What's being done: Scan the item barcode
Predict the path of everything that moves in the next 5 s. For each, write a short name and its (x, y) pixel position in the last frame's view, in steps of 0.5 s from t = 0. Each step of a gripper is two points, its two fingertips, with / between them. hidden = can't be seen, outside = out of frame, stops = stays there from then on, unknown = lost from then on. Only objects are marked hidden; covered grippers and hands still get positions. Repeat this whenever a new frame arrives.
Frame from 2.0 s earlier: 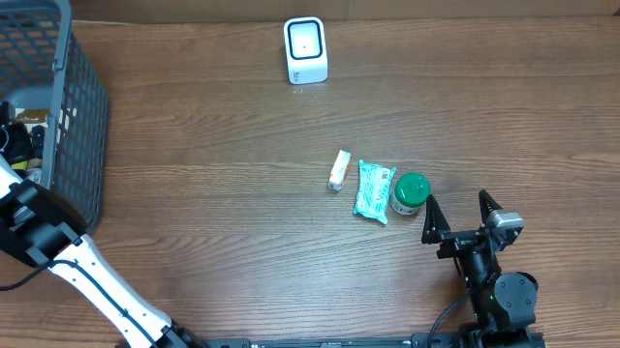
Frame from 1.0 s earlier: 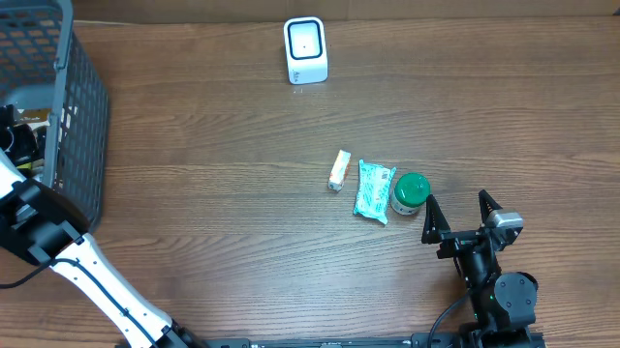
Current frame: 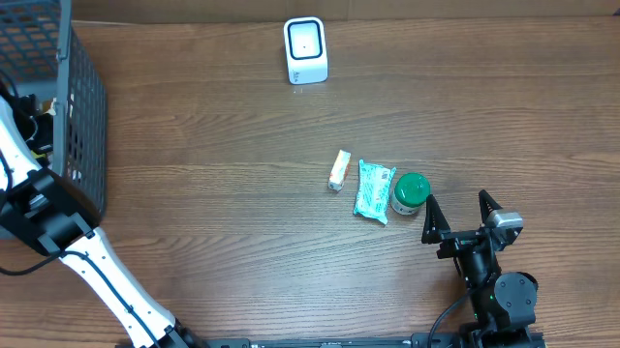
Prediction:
beige and brown snack pouch: (41, 134) (40, 133) (40, 131) (38, 126) (30, 101) (21, 77) (114, 102) (208, 126) (263, 149) (263, 157) (263, 158)
red stick packet: hidden hidden hidden hidden hidden (14, 93) (106, 115) (198, 137) (258, 159) (262, 168) (261, 167)
yellow highlighter: (36, 151) (37, 150) (38, 149) (39, 149) hidden hidden hidden hidden (270, 157) (275, 166) (275, 164)
robot's left gripper: (34, 166)/(79, 150) (53, 160)/(72, 153) (61, 154)/(63, 154) (61, 148)/(62, 147) (9, 108)/(11, 107) (19, 58)/(21, 57) (167, 73)/(169, 73) (256, 124)/(258, 125) (263, 164)/(265, 164) (257, 168)/(281, 171) (253, 134)/(281, 134)

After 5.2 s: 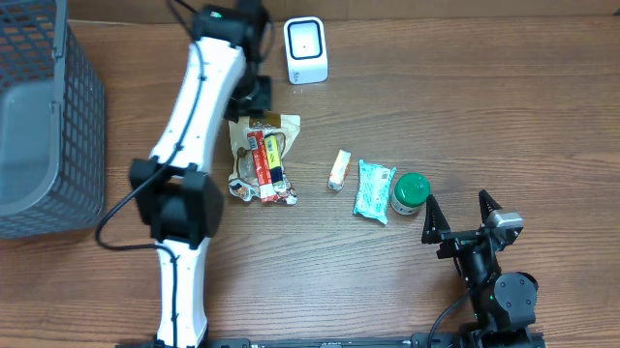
robot's left gripper: (240, 119)/(244, 118) (210, 112)/(211, 112) (150, 113)/(150, 113) (82, 118)/(83, 118) (67, 125)/(67, 125) (150, 90)/(150, 90) (247, 101)/(262, 92) (287, 106)/(288, 105) (292, 93)/(292, 93) (279, 79)/(279, 79) (250, 93)/(250, 93)

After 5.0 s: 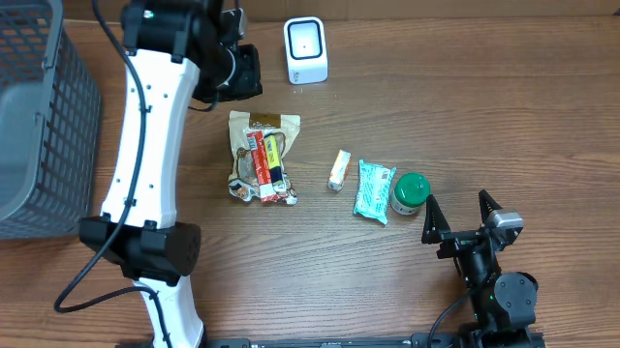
robot's left gripper: (250, 93)/(250, 93) (253, 102)/(254, 102) (266, 114)/(266, 114) (309, 96)/(309, 96) (320, 57)/(320, 57) (338, 62)/(338, 62) (352, 69)/(352, 68) (369, 78)/(369, 78) stops
robot's right gripper: (430, 199)/(479, 193) (430, 199)/(479, 193) (431, 198)/(480, 192) (431, 192)/(483, 179) (410, 124)/(460, 108) (366, 77)/(388, 71) (355, 78)/(365, 76) stops

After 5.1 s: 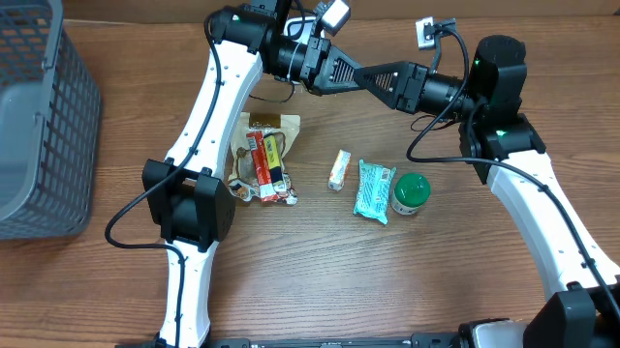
robot's left gripper: (371, 79)/(371, 79) (371, 79)/(371, 79) (371, 79)/(371, 79) (371, 78)/(371, 78) (370, 78)/(370, 78) (370, 78)/(370, 78) (368, 69)/(368, 69) (298, 72)/(298, 72) (237, 78)/(239, 78) (208, 88)/(251, 78) (206, 88)/(253, 78)
robot's right gripper: (356, 77)/(361, 76) (358, 76)/(361, 76) (358, 75)/(361, 75) (358, 75)/(361, 75) (359, 75)/(361, 75) (359, 75)/(360, 75) (354, 69)/(374, 71) (402, 89)/(420, 101) (439, 76)/(470, 87) (365, 118)/(402, 121) (329, 157)/(365, 156)

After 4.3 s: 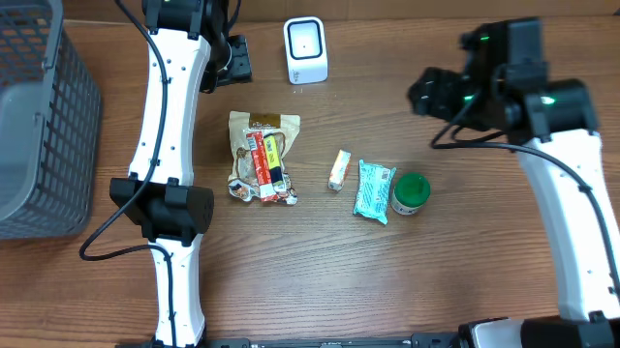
small orange and white packet: (339, 170) (339, 170) (339, 170) (338, 170) (336, 163) (338, 153) (345, 146) (353, 139) (362, 137) stops
robot's left gripper: (218, 86)/(244, 80) (206, 88)/(253, 78) (206, 88)/(253, 78) (205, 88)/(254, 78) (205, 88)/(254, 77) stops
robot's right gripper: (407, 97)/(444, 106) (332, 145)/(369, 145) (331, 163)/(363, 162) (324, 173)/(349, 172) (329, 159)/(340, 158) (329, 143)/(339, 142) (341, 132)/(355, 131) (351, 131)/(365, 129) (367, 128)/(385, 125) (363, 116)/(384, 112) (373, 114)/(394, 112)

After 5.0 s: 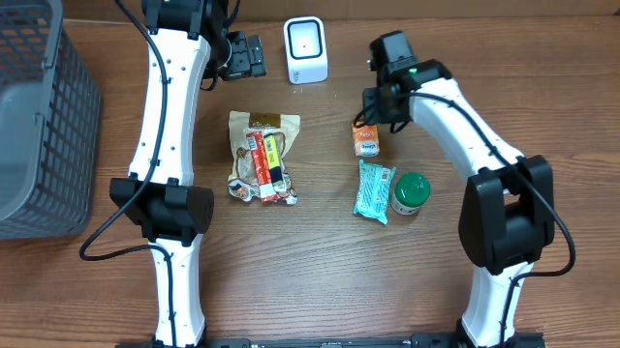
small orange and white packet: (365, 139) (365, 139) (365, 139) (365, 139) (364, 140) (359, 131) (359, 114) (339, 118) (337, 111) (339, 107) (337, 102)
robot's left gripper: (206, 83)/(255, 73) (206, 83)/(255, 72) (206, 83)/(255, 72) (191, 79)/(242, 69) (151, 82)/(201, 67) (141, 88)/(190, 72) (151, 92)/(199, 75) stops
robot's right gripper: (372, 115)/(393, 112) (363, 118)/(382, 117) (364, 128)/(381, 126) (367, 141)/(383, 140) (367, 143)/(378, 142) (367, 132)/(367, 132) (370, 114)/(370, 114) (345, 123)/(345, 123) (346, 112)/(346, 112) (348, 111)/(348, 111) (347, 106)/(347, 106)

